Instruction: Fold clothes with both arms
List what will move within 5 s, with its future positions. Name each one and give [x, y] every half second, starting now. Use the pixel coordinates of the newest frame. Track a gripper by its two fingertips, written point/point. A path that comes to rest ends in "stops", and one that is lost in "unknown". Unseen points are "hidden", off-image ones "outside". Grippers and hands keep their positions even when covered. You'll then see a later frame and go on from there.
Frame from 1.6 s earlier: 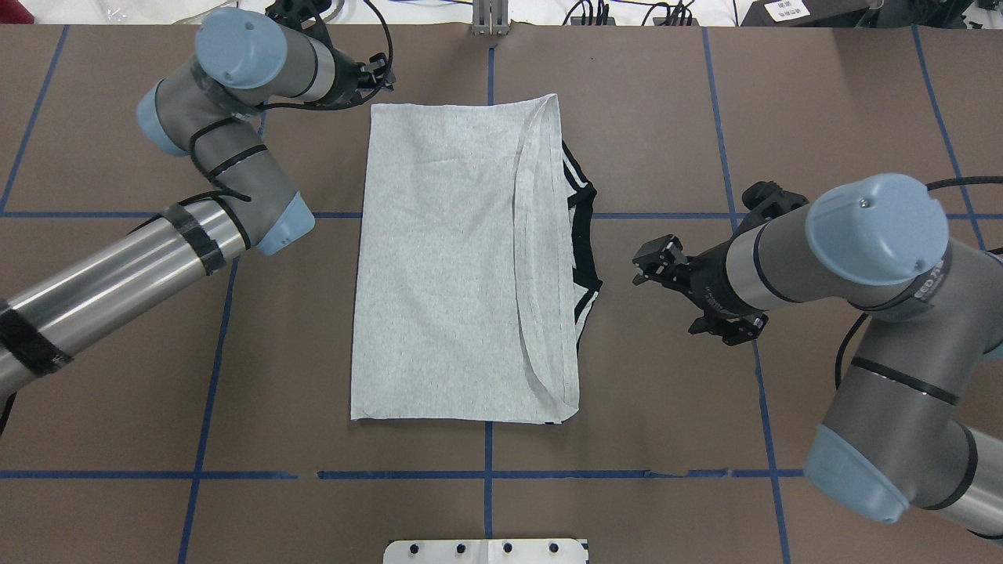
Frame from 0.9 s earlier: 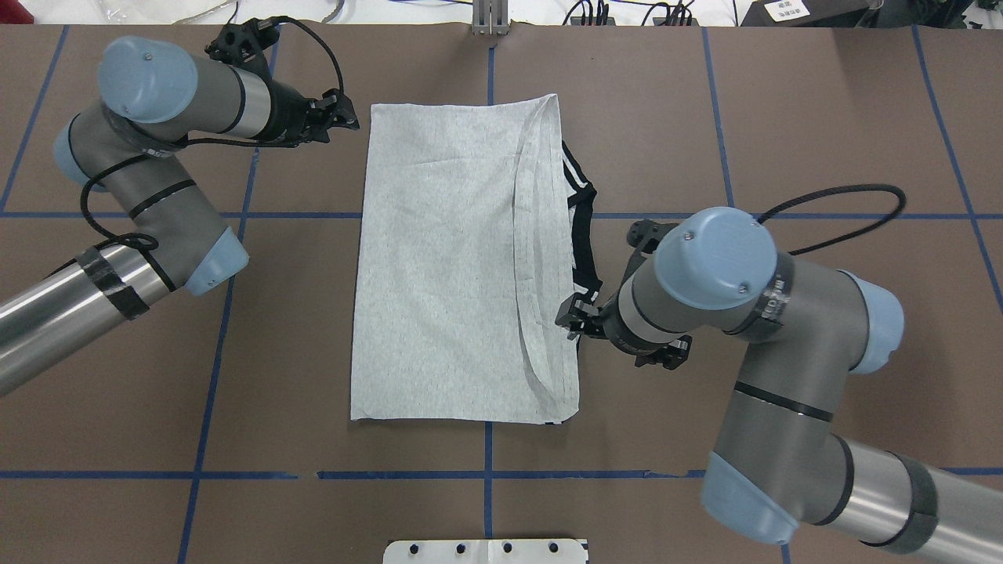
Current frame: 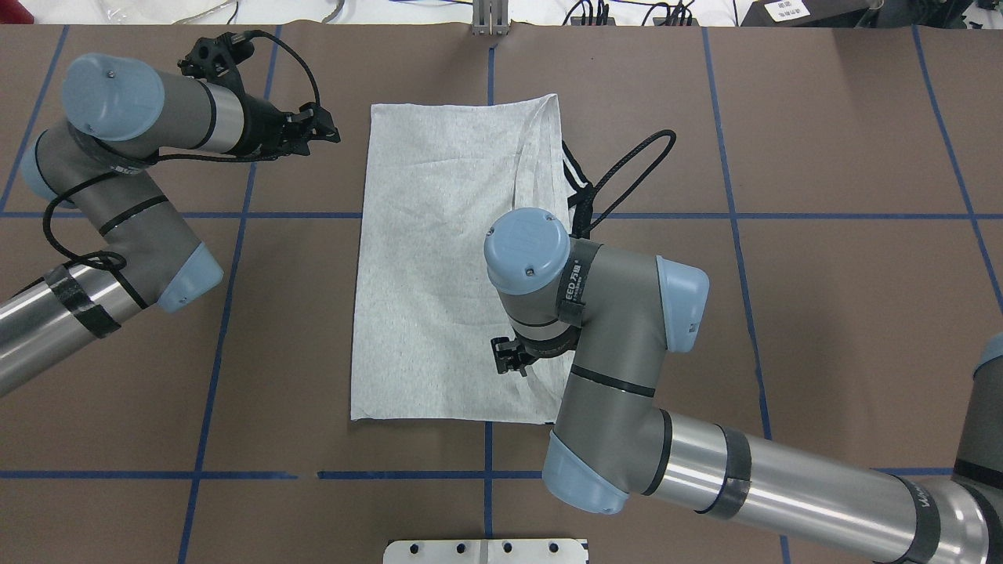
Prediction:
robot's left gripper: [308, 149]/[336, 137] [304, 152]/[332, 140] [300, 153]/[329, 141] [296, 155]/[325, 142] [288, 167]/[318, 154] [284, 171]/[313, 158] stops
robot's right gripper: [525, 371]/[583, 353] [542, 378]/[598, 357] [629, 389]/[684, 360] [599, 361]/[655, 333] [533, 300]/[588, 277] [534, 273]/[587, 254] [573, 250]/[626, 231] [538, 235]/[592, 218] [516, 250]/[569, 235] [560, 250]/[612, 233] [568, 249]/[625, 233]

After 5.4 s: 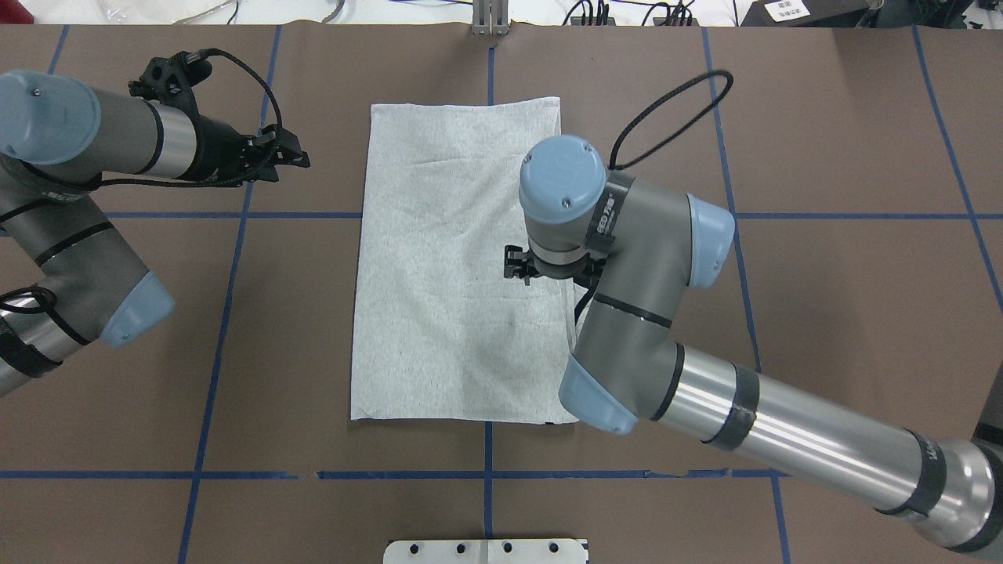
robot's left gripper: [277, 175]/[306, 161] [277, 174]/[306, 161] [277, 174]/[306, 160] [277, 174]/[306, 160] [276, 173]/[306, 160] [276, 173]/[306, 159] [321, 244]/[349, 220] [356, 381]/[383, 358] [356, 427]/[384, 405] [362, 437]/[384, 417] [376, 427]/[377, 426]
robot's right gripper: [519, 292]/[578, 299] [506, 334]/[556, 368] [517, 366]/[563, 406] [524, 378]/[569, 418] [532, 390]/[561, 415] [541, 400]/[545, 404] [546, 396]/[550, 400] stops

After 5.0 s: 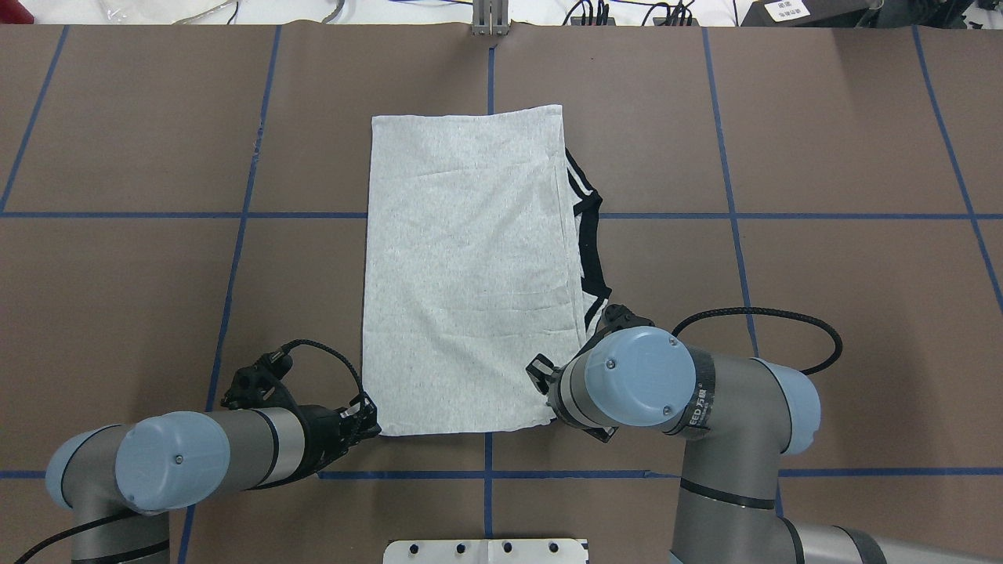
grey shirt with black stripes: [476, 273] [489, 311] [492, 292] [494, 266] [494, 253] [494, 238] stops
robot's left gripper: [375, 427]/[376, 426] [374, 430]/[375, 429] [389, 399]/[390, 398] [400, 291]/[401, 290] [393, 215]/[394, 214] [389, 189]/[390, 188] [374, 144]/[385, 137] [334, 129]/[373, 110] [229, 156]/[271, 157] [75, 172]/[117, 192] outside
robot's right gripper: [552, 401]/[556, 405] [561, 439]/[565, 444] [567, 407]/[571, 412] [559, 289]/[562, 294] [544, 222]/[547, 227] [545, 190]/[549, 196] [555, 135]/[576, 158] [589, 105]/[631, 140] [725, 111]/[773, 137] [879, 133]/[935, 142] [1001, 136]/outside

